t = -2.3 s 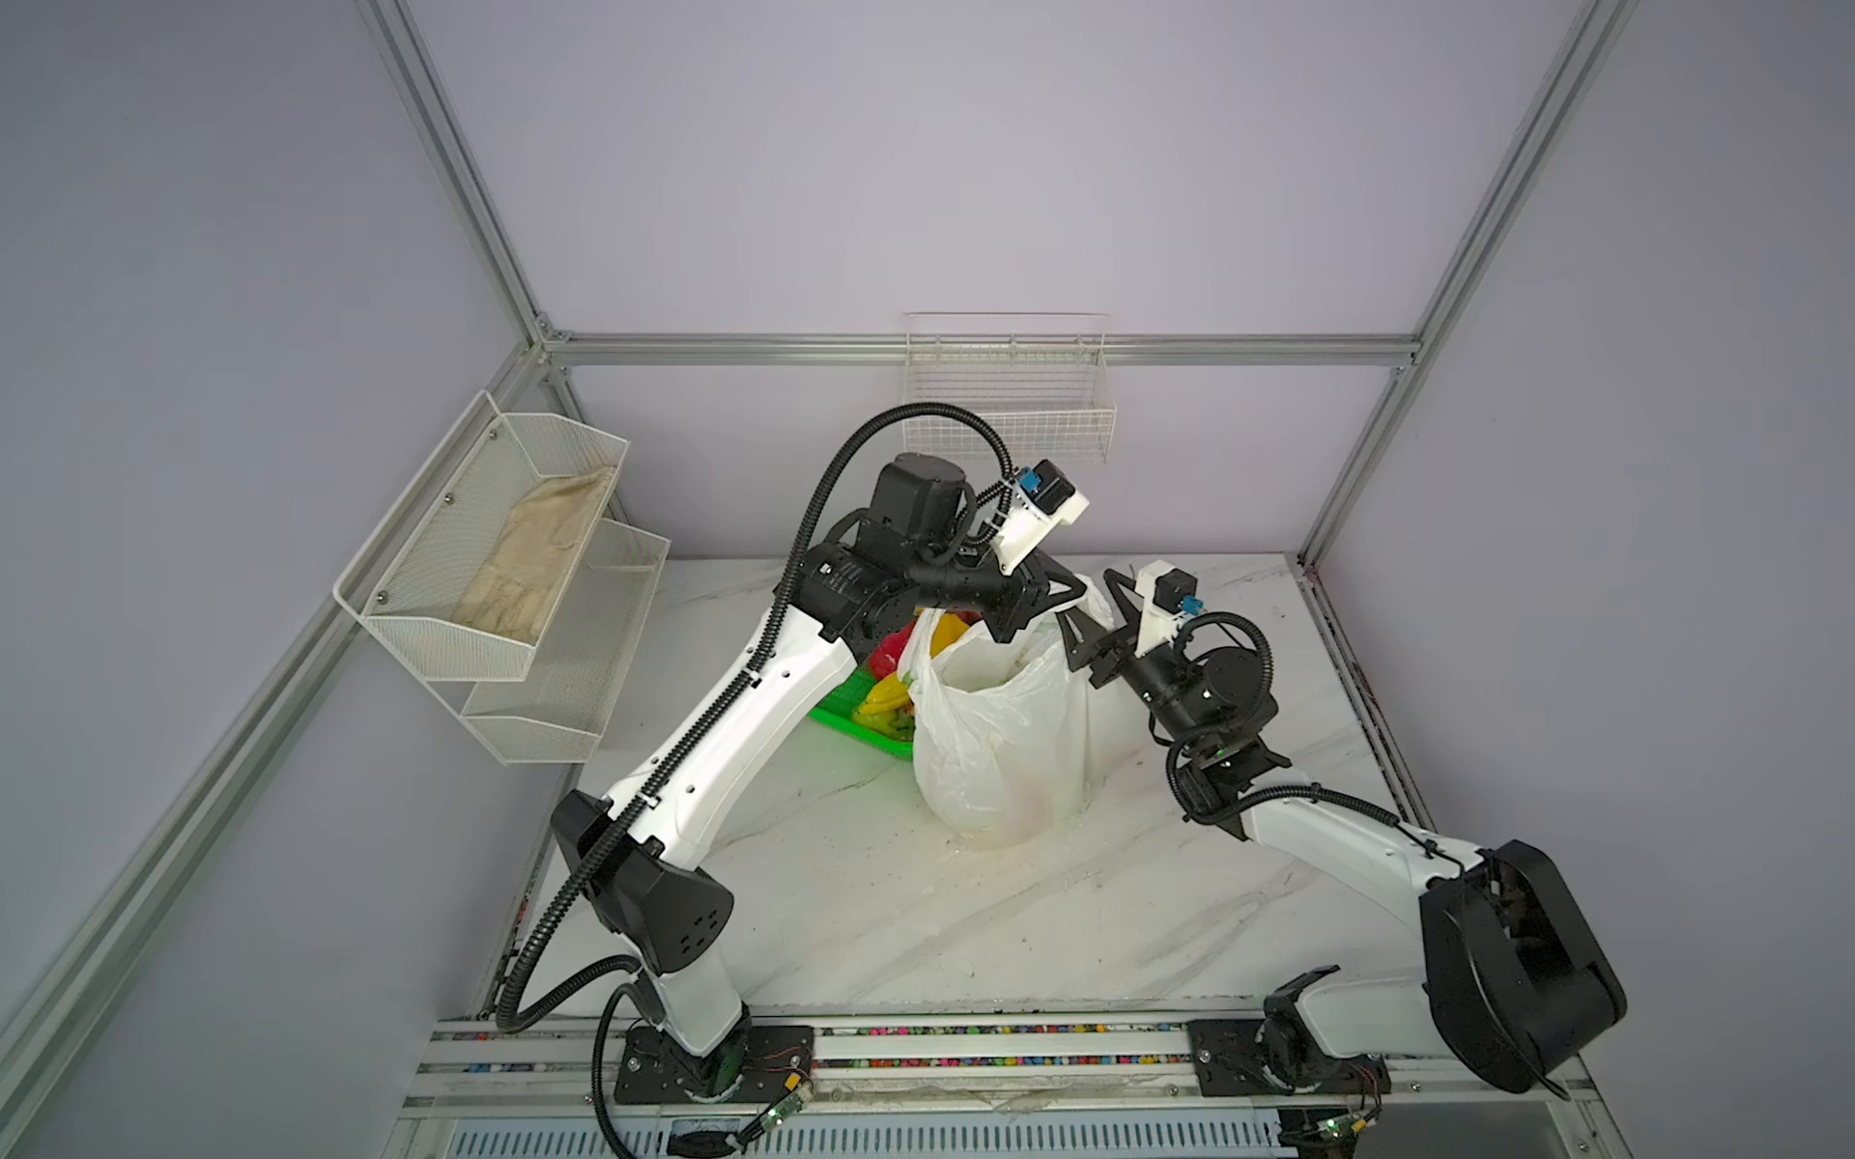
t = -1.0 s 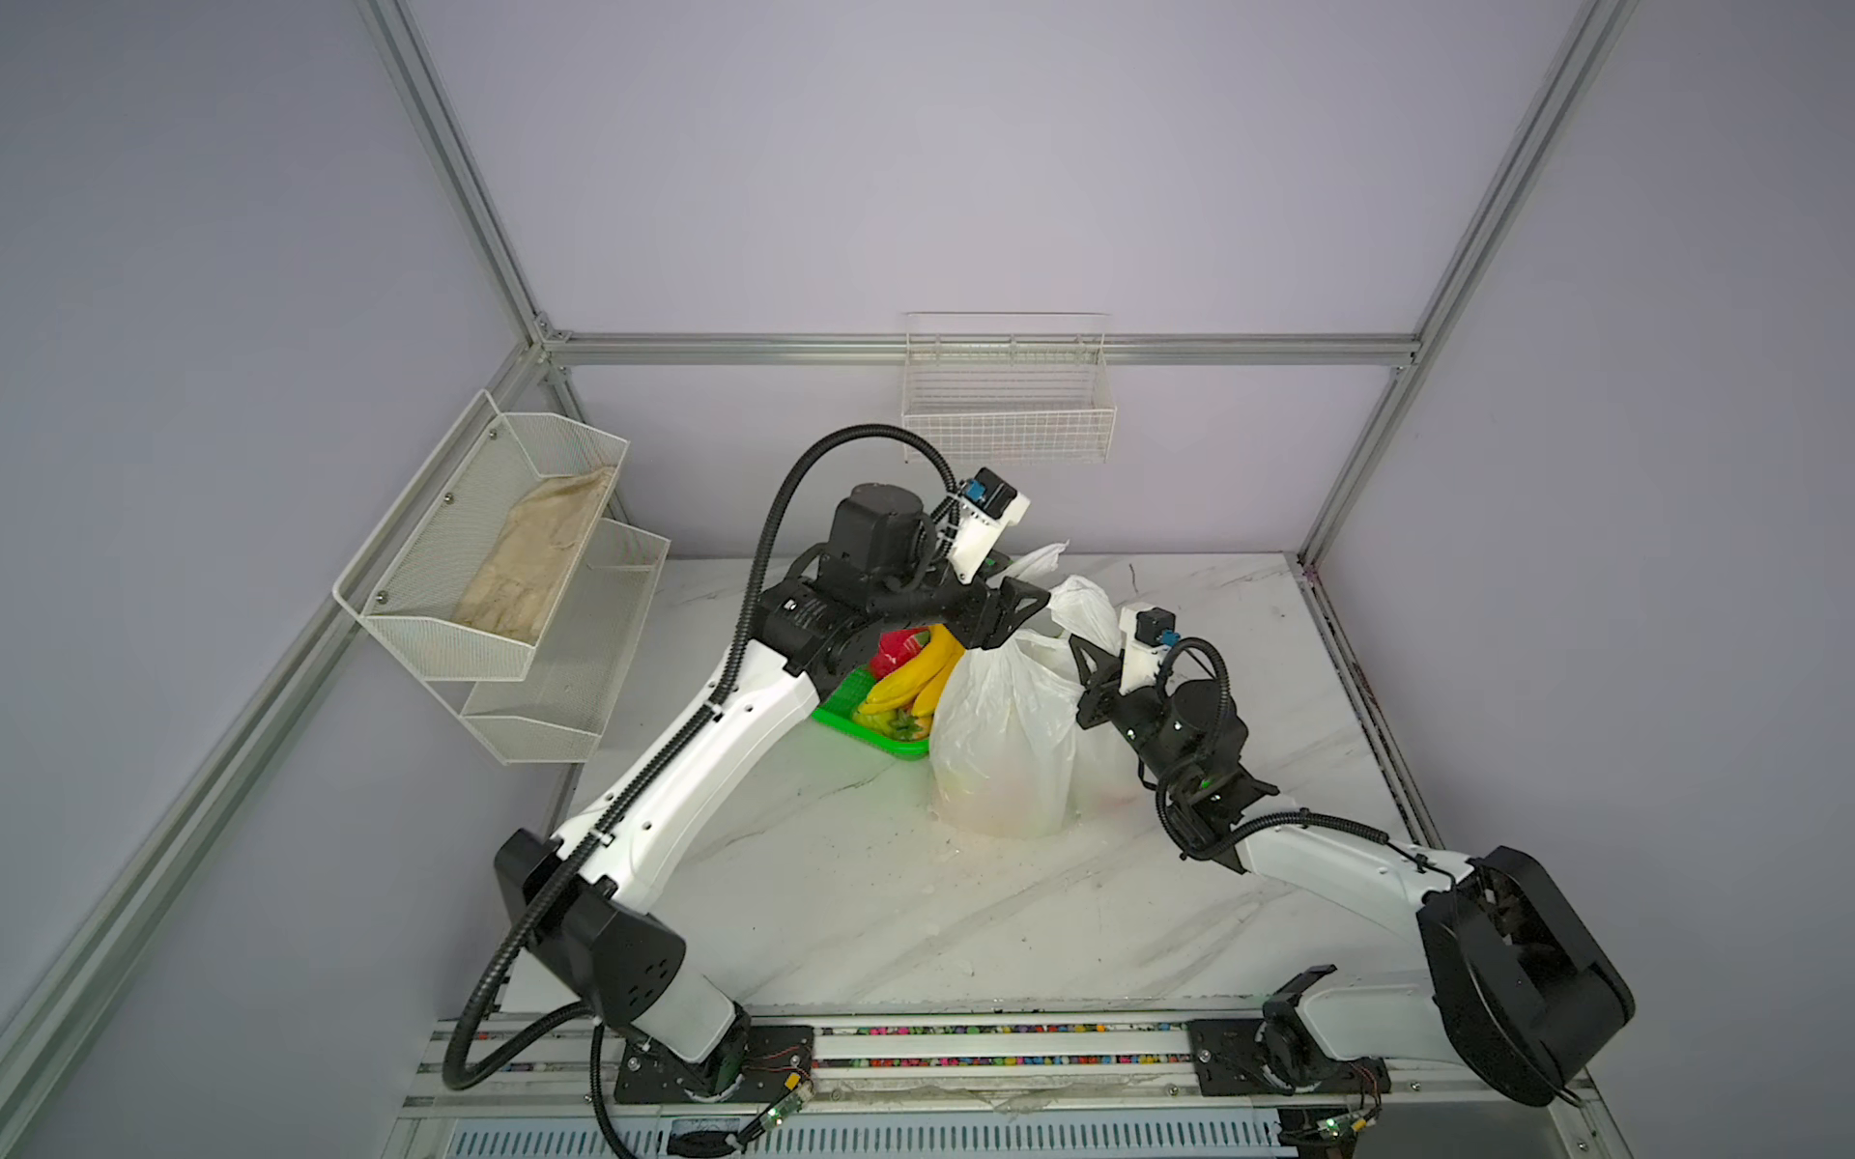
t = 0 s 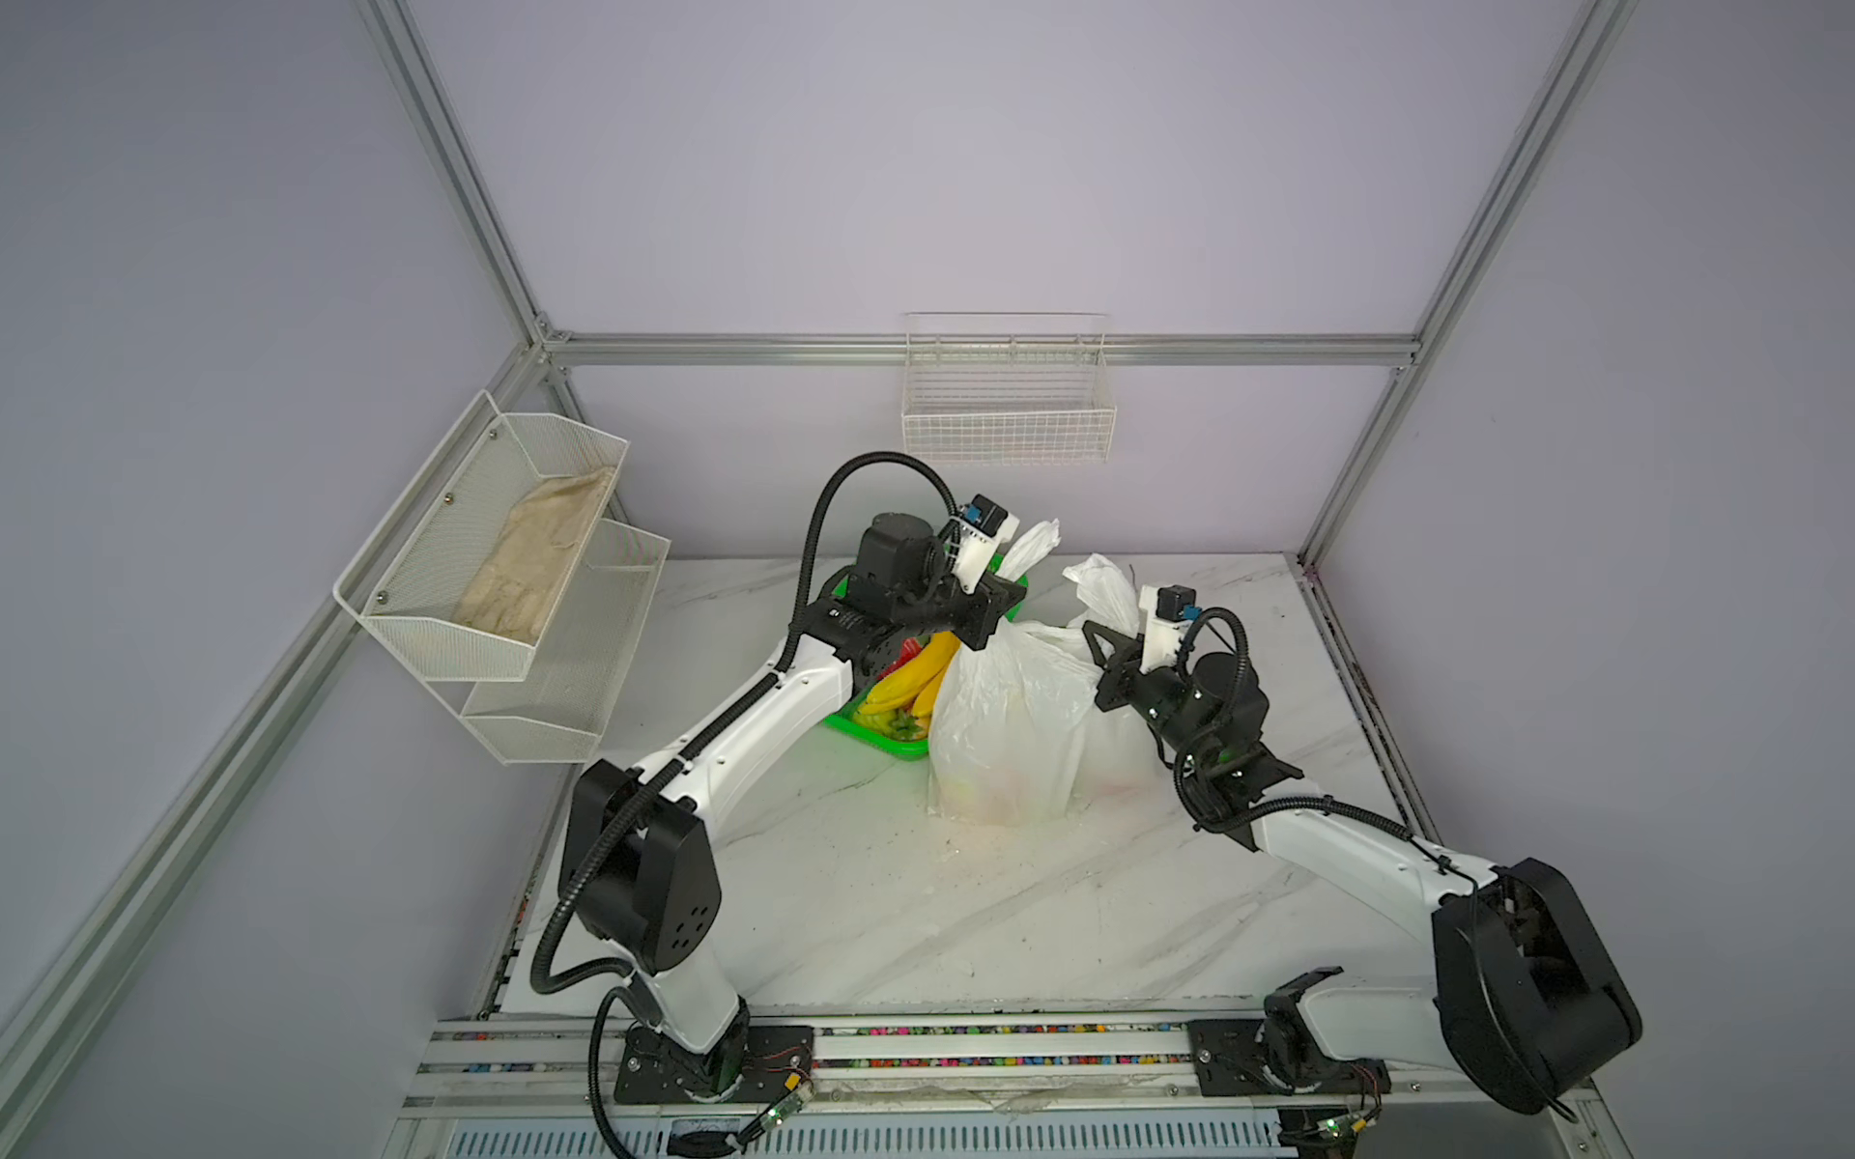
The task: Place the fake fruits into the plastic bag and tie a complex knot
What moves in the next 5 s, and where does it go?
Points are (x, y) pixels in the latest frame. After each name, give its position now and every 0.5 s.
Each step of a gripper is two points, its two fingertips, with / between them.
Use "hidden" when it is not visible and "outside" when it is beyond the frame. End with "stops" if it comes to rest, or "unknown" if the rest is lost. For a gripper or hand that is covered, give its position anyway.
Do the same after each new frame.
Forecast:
robot's left gripper: (1021, 590)/(1024, 592) (1031, 648)/(1032, 650) (1066, 634)/(1067, 636) (1062, 630)/(1063, 632) (1071, 629)/(1072, 631) (1072, 638)/(1073, 640) (1075, 643)/(1076, 645) (1077, 632)/(1081, 646) (1038, 590)/(1057, 626) (1076, 586)/(1077, 588) (1082, 587)/(1083, 588)

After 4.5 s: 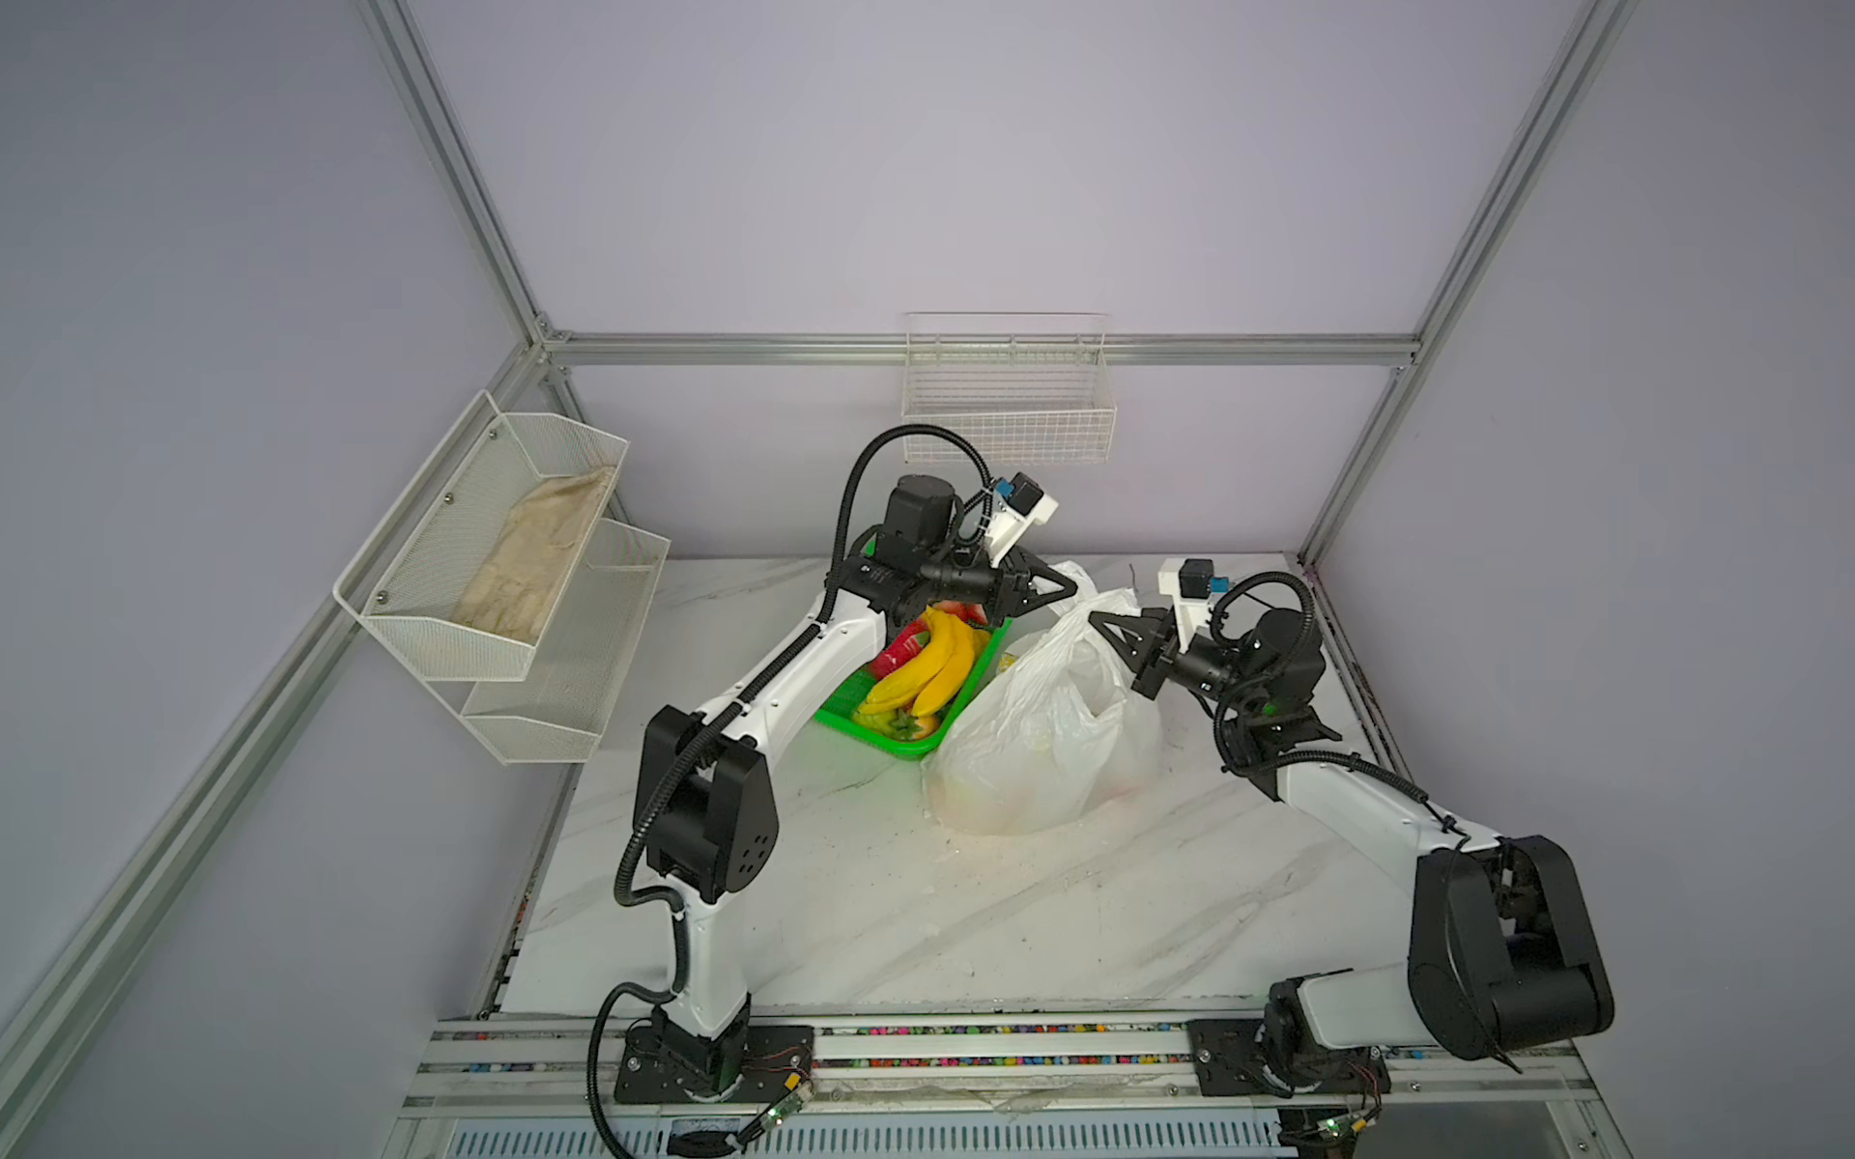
robot's left gripper: (1076, 586)/(1077, 588) (1082, 587)/(1083, 588) (1085, 584)/(1086, 586) (1083, 631)/(1087, 639) (1077, 623)/(1078, 626) (1078, 616)/(1080, 618) (1072, 613)/(1073, 616) (1069, 645)/(1070, 647) (1068, 649)/(1069, 652) (1078, 657)/(1078, 660) (1081, 670)/(1082, 673)

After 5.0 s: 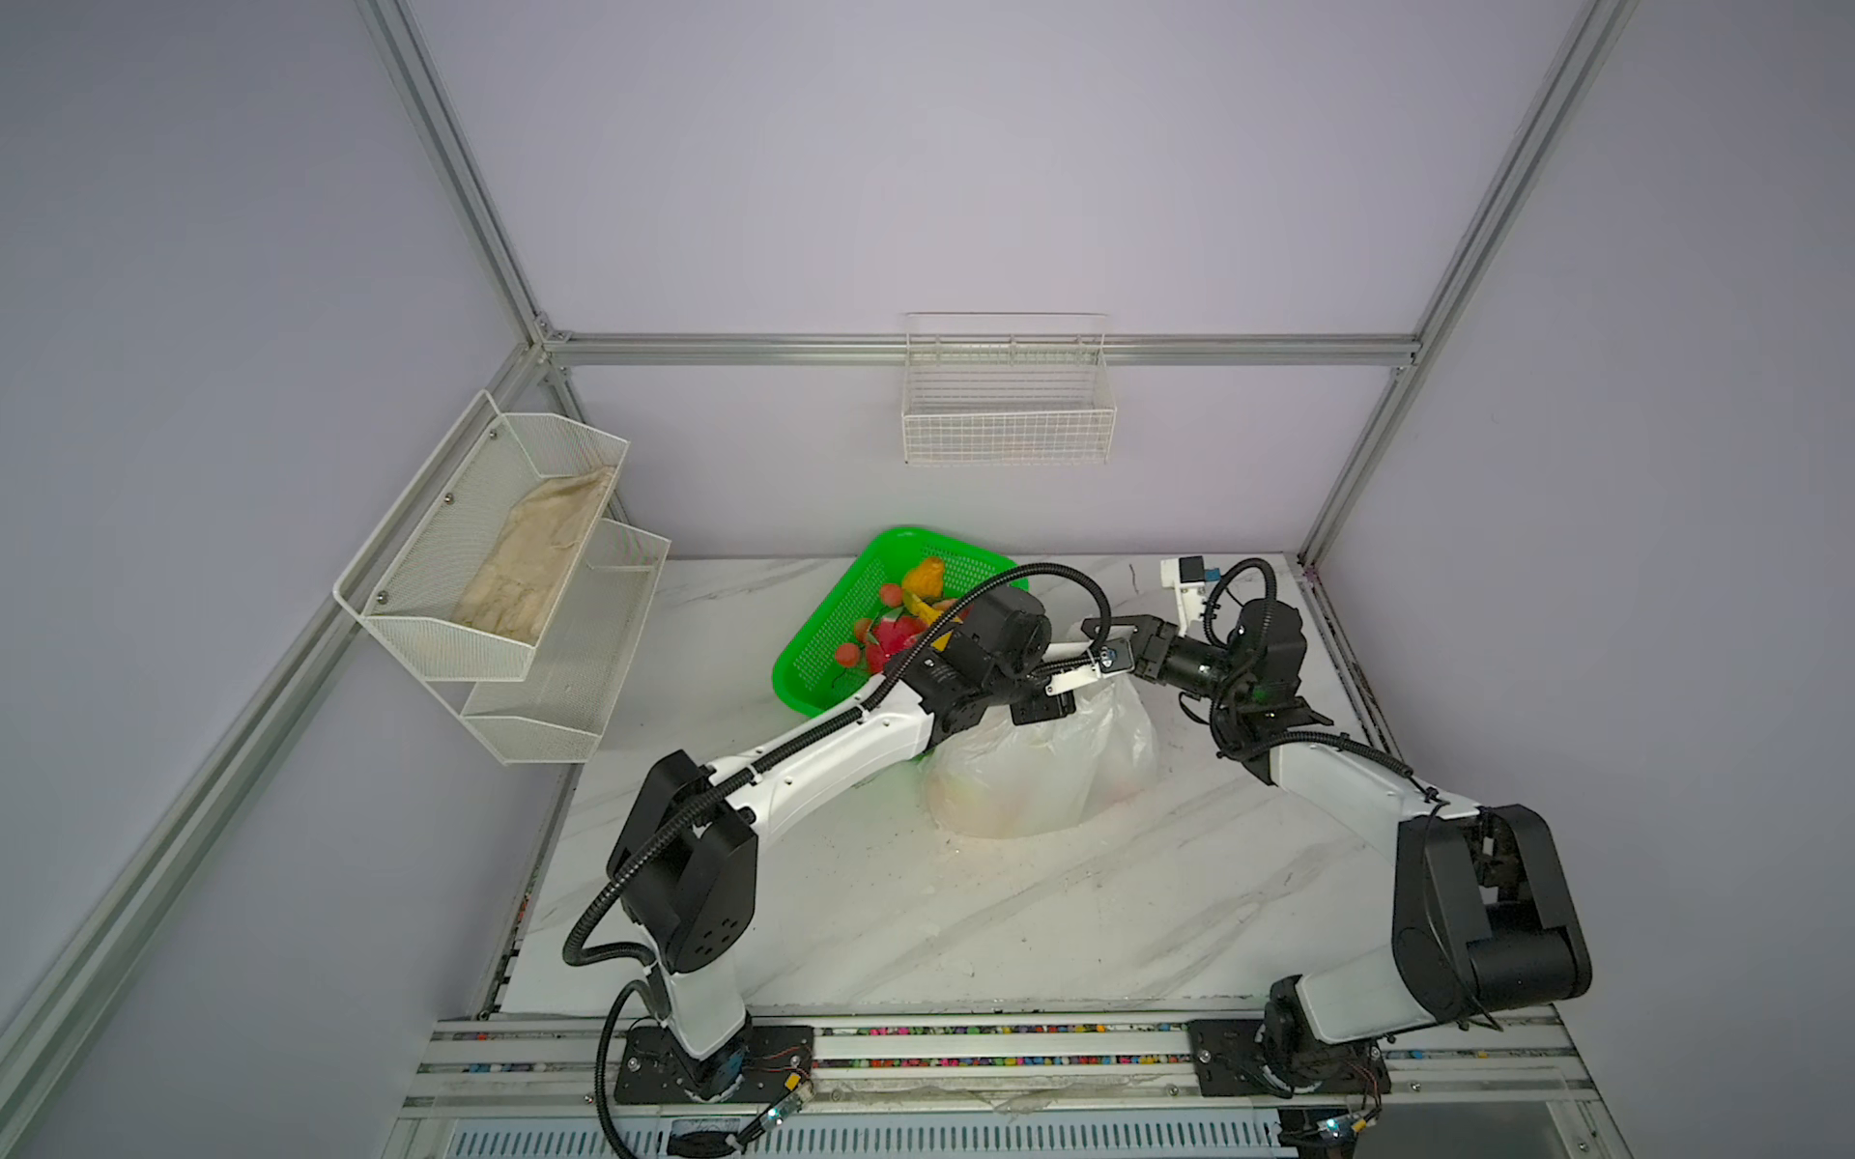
white plastic bag: (1040, 745) (1042, 730) (1044, 714) (1046, 707) (1046, 707) (1042, 711) (1031, 722) stops
robot's left gripper: (1081, 670)/(1082, 673) (1075, 668)/(1080, 698) (1034, 604)/(1054, 655) (1063, 611)/(1084, 643) (1082, 621)/(1100, 644) (1094, 622)/(1095, 624) (1056, 640)/(1056, 642) (1050, 666)/(1050, 668) (1049, 662)/(1049, 665) (1051, 664)/(1051, 666) (1034, 652)/(1037, 672)
robot's right gripper: (1082, 626)/(1090, 631) (1088, 608)/(1089, 607) (1093, 589)/(1093, 589) (1096, 588)/(1096, 587) (1093, 588)/(1094, 587) (1098, 590)/(1099, 589) (1083, 639)/(1104, 601) (1063, 651)/(1082, 599) (1054, 667)/(1064, 618) (1050, 663)/(1055, 638) (1055, 645)/(1056, 643)

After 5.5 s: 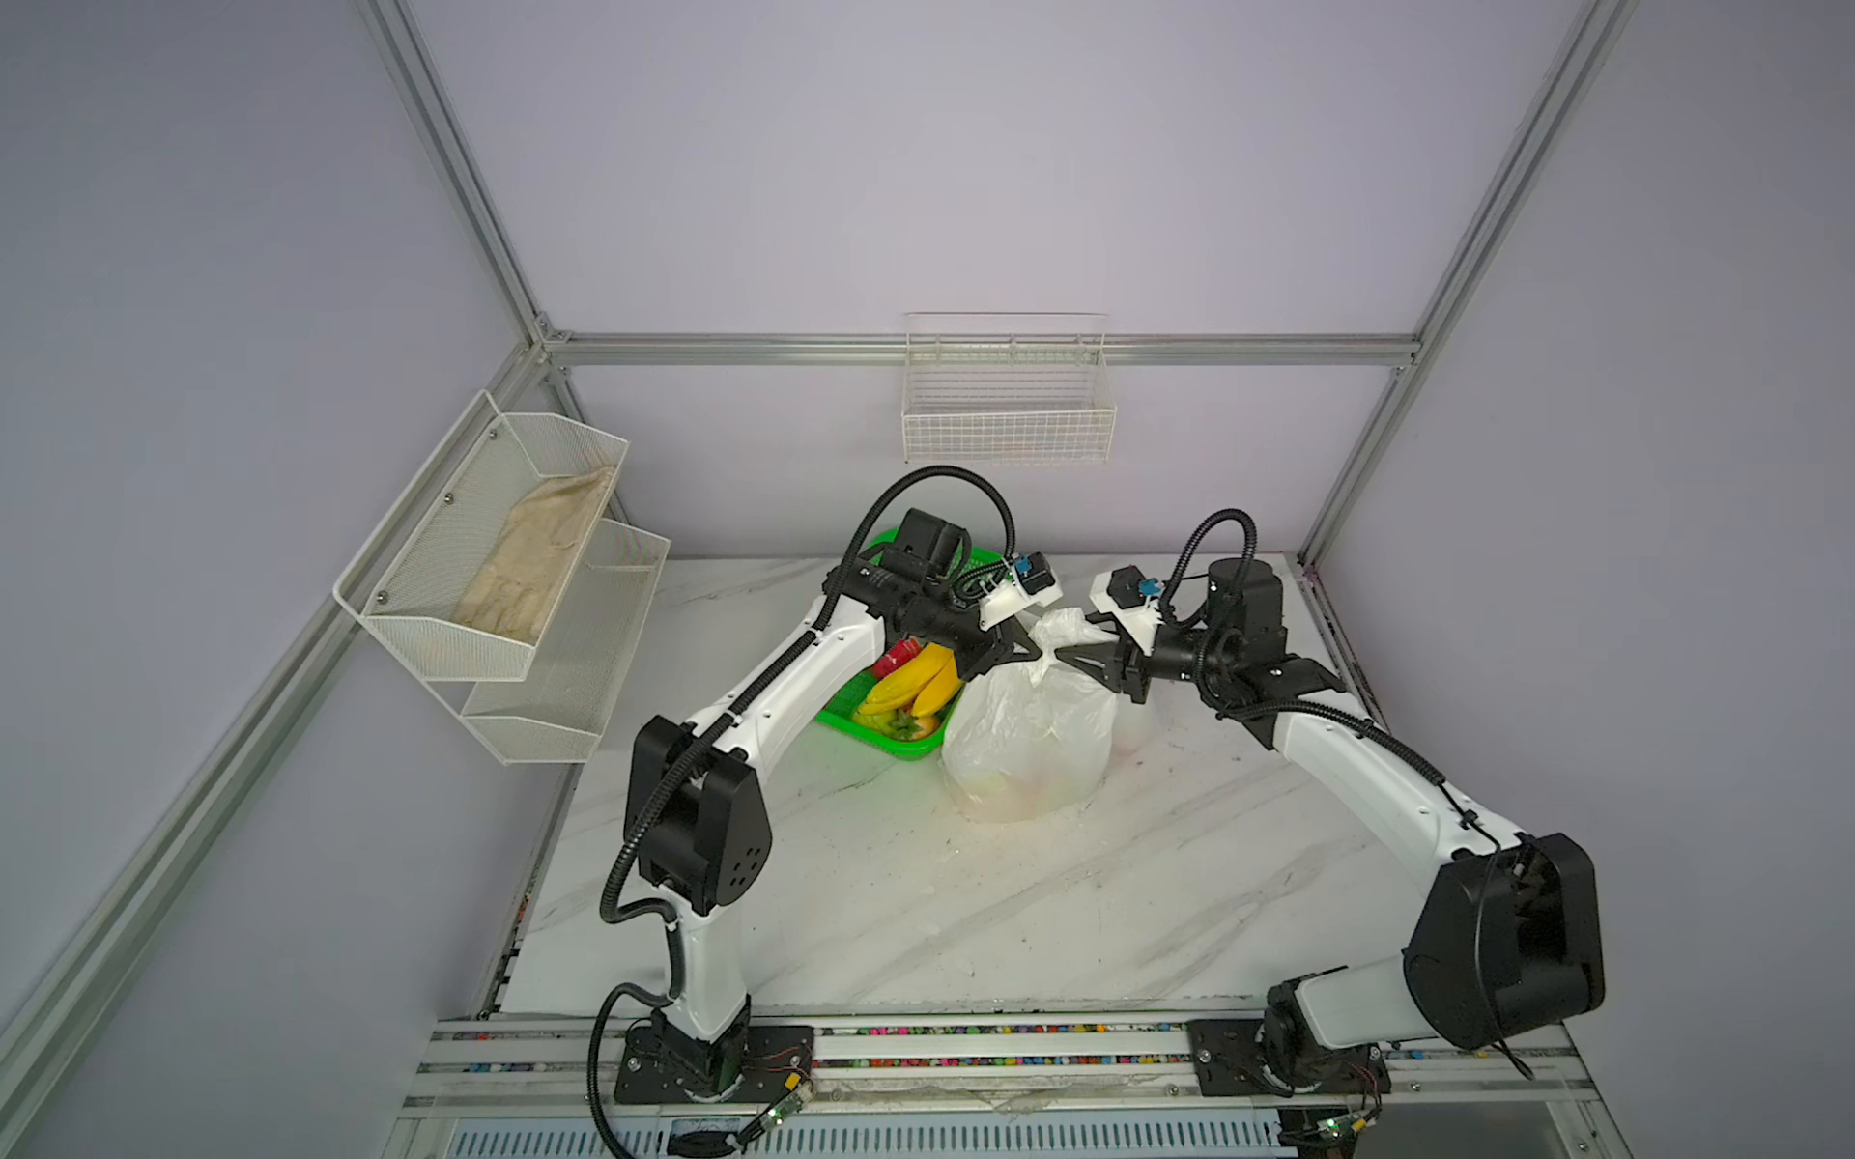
robot's left gripper: (1039, 652)/(1040, 654) (1038, 650)/(1039, 652) (1031, 643)/(1037, 663) (1026, 651)/(1026, 653) (1020, 647)/(1021, 649) (1028, 636)/(1029, 638) (1067, 655)/(1068, 656) (1049, 659)/(1066, 683) (1002, 633)/(1015, 654) (1016, 627)/(1027, 645) (1033, 626)/(1040, 639)
robot's right gripper: (1056, 654)/(1064, 628) (1047, 641)/(1050, 634) (1051, 635)/(1052, 633) (1062, 627)/(1063, 625) (1078, 612)/(1080, 610) (1063, 609)/(1064, 607) (1058, 596)/(1059, 595) (1057, 607)/(1058, 606) stops

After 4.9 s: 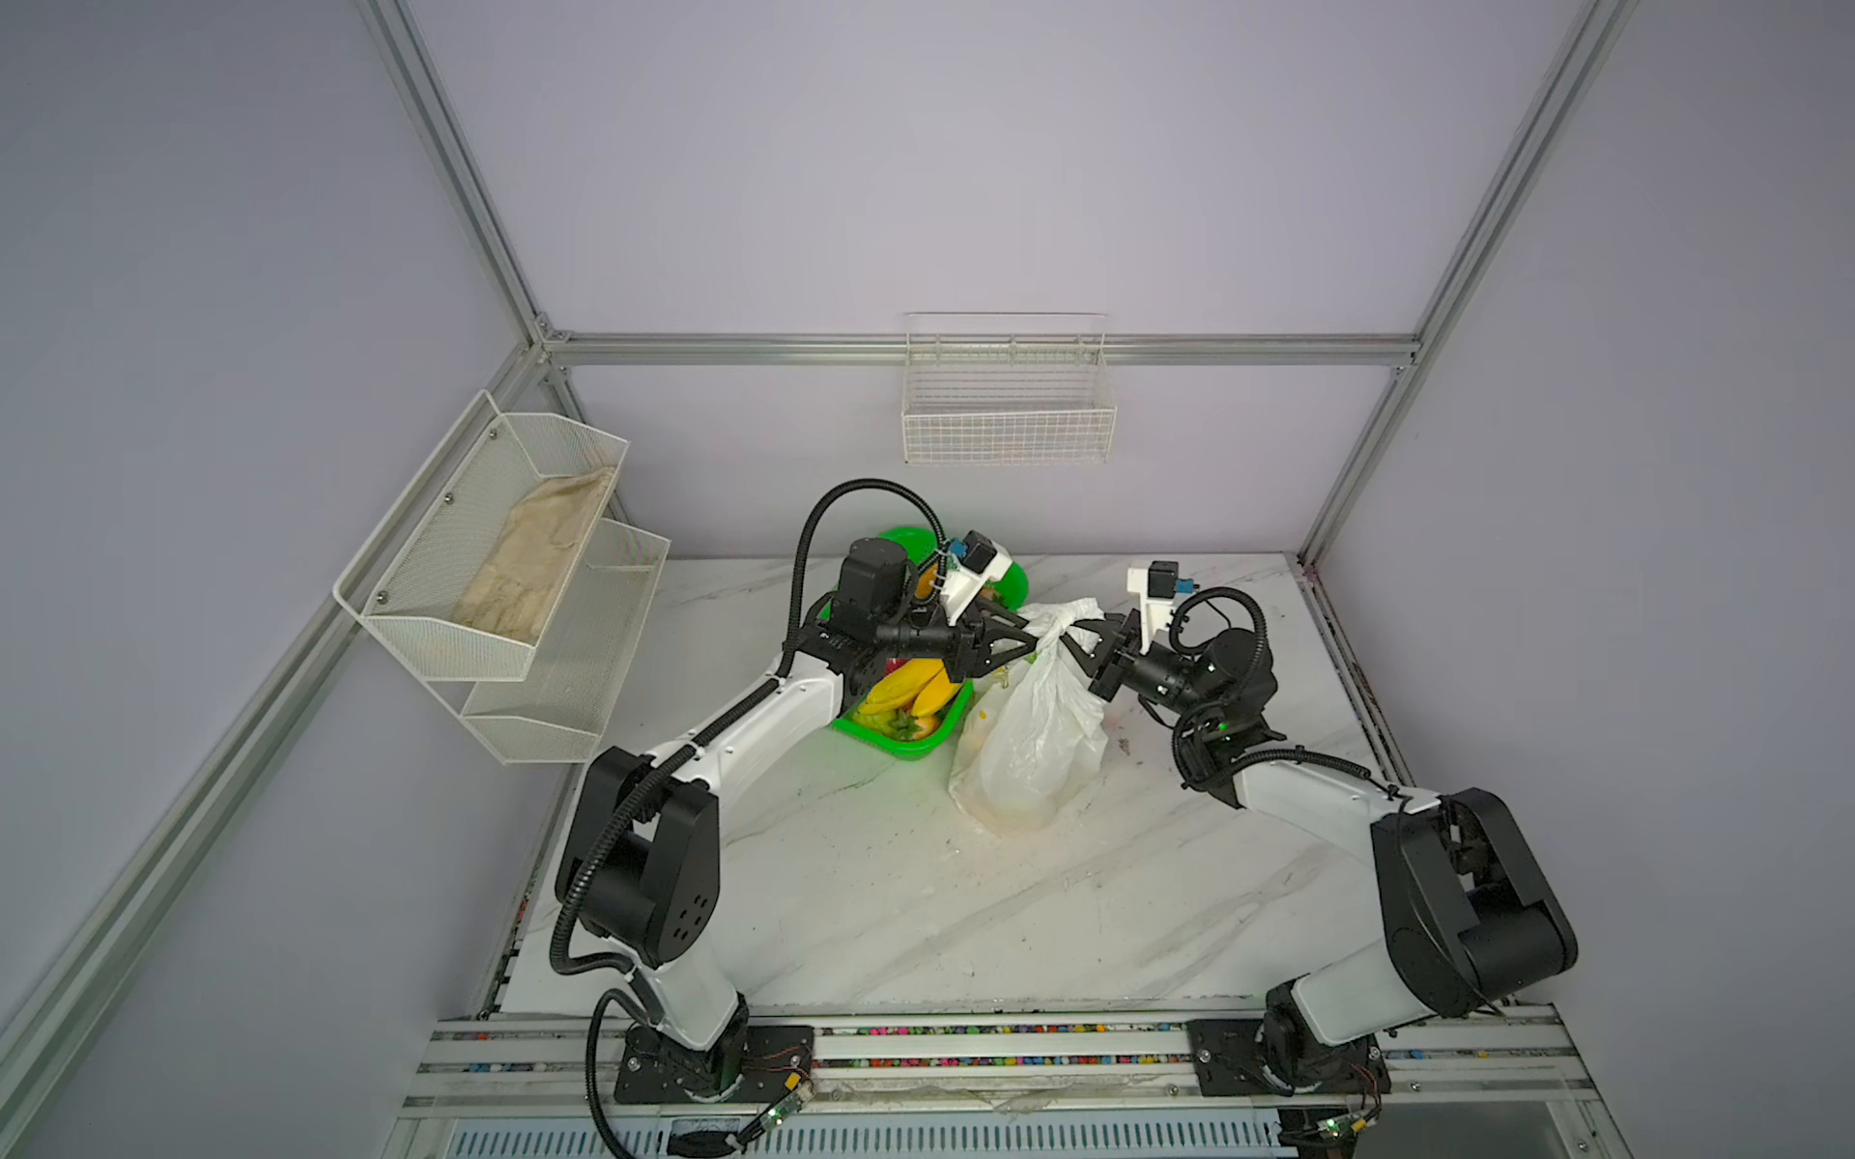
robot's right gripper: (1049, 619)/(1050, 618) (1055, 622)/(1064, 612) (1117, 636)/(1145, 618) (1103, 656)/(1119, 648) (1091, 636)/(1106, 628) (1096, 624)/(1102, 619) (1123, 616)/(1125, 615) (1132, 618)/(1134, 618) (1136, 622)/(1138, 621) (1135, 626)/(1139, 625) (1130, 634)/(1151, 631)

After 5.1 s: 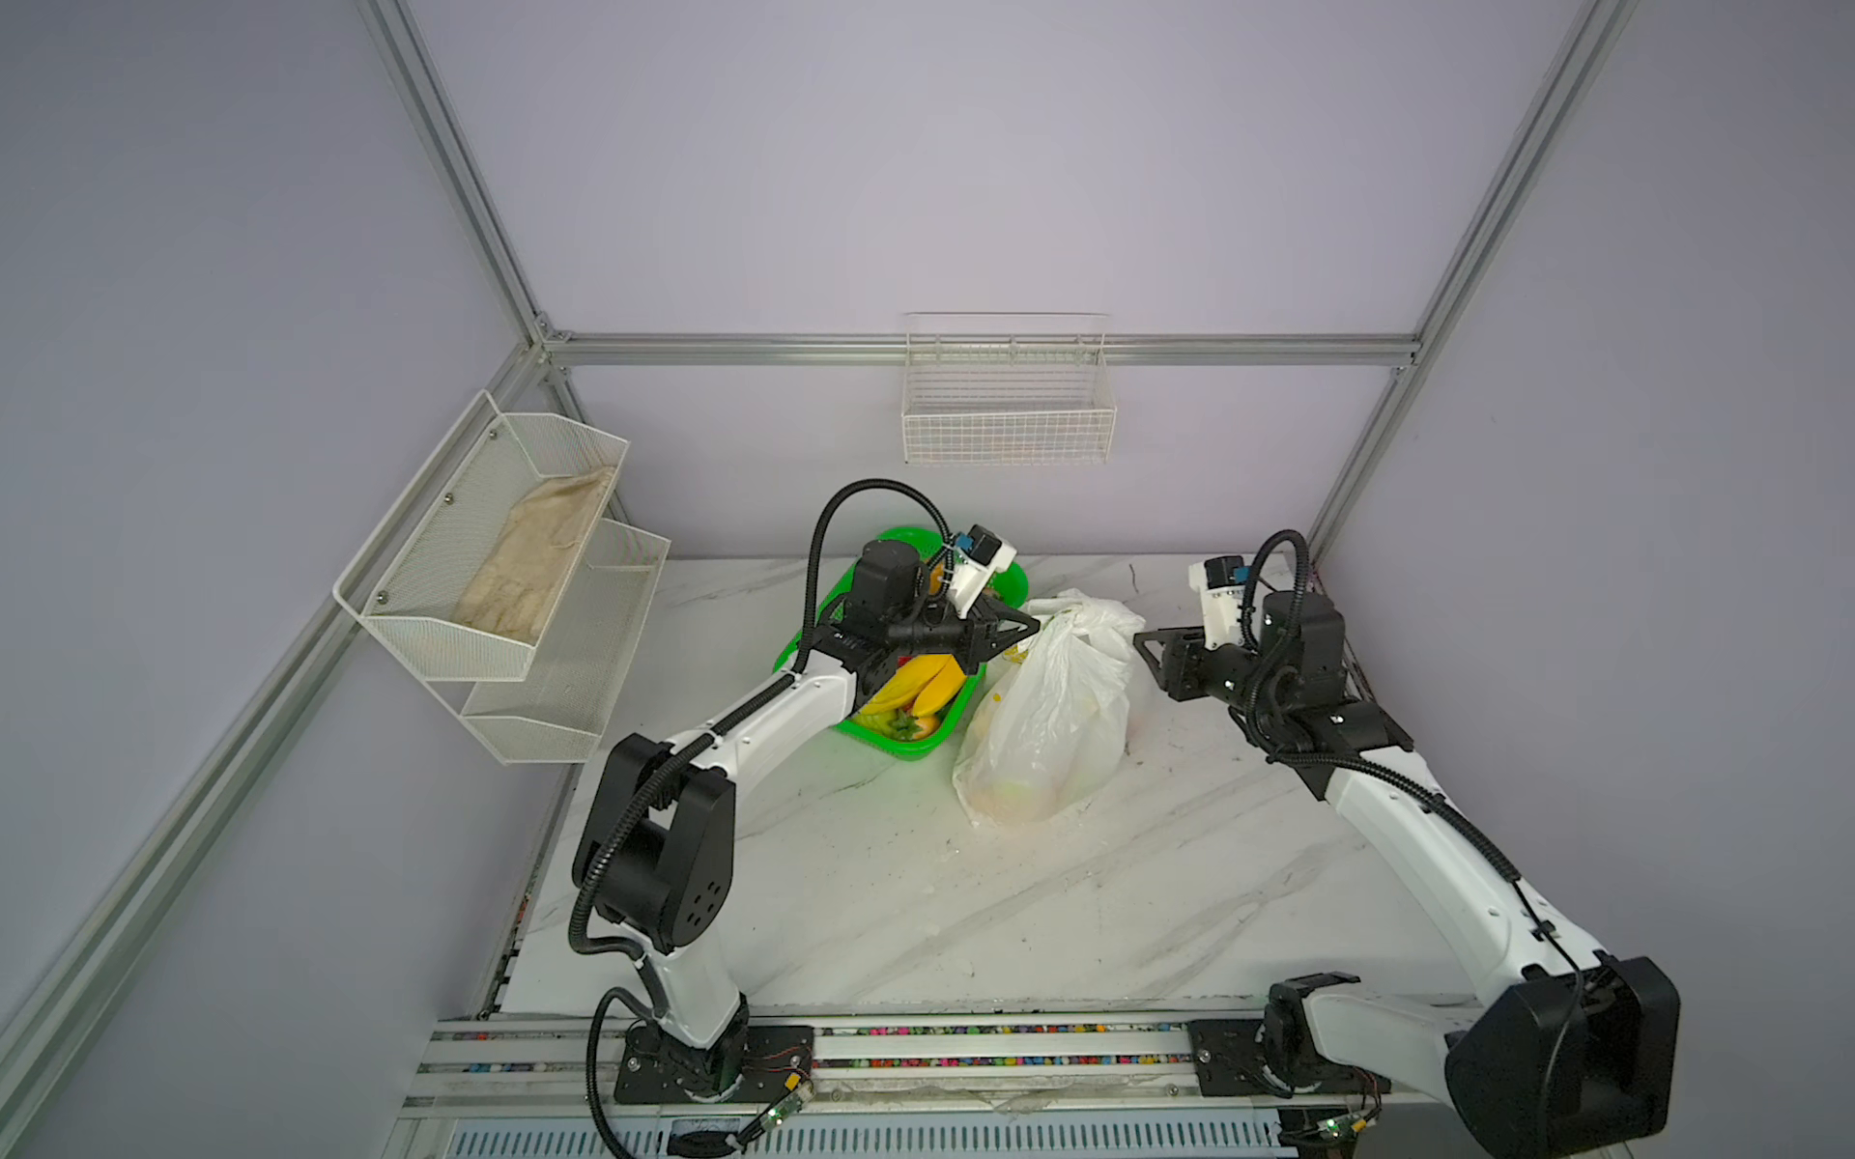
robot's left gripper: (1036, 624)/(1038, 625) (1037, 620)/(1038, 621) (1037, 620)/(1039, 621) (1037, 620)/(1039, 621) (1037, 620)/(1039, 622) (1037, 620)/(1039, 622) (1037, 621)/(1038, 622) (1034, 616)/(1035, 617) (1028, 609)/(1029, 610) (981, 625)/(982, 626) (913, 641)/(915, 641)
robot's right gripper: (1137, 638)/(1159, 635) (1125, 663)/(1136, 665) (1119, 633)/(1132, 636) (1114, 623)/(1122, 623) (1116, 618)/(1125, 617) (1121, 605)/(1131, 603) (1127, 608)/(1128, 608) (1146, 637)/(1147, 637) (1167, 654)/(1169, 655) (1186, 665)/(1188, 665) (1233, 693)/(1235, 694)

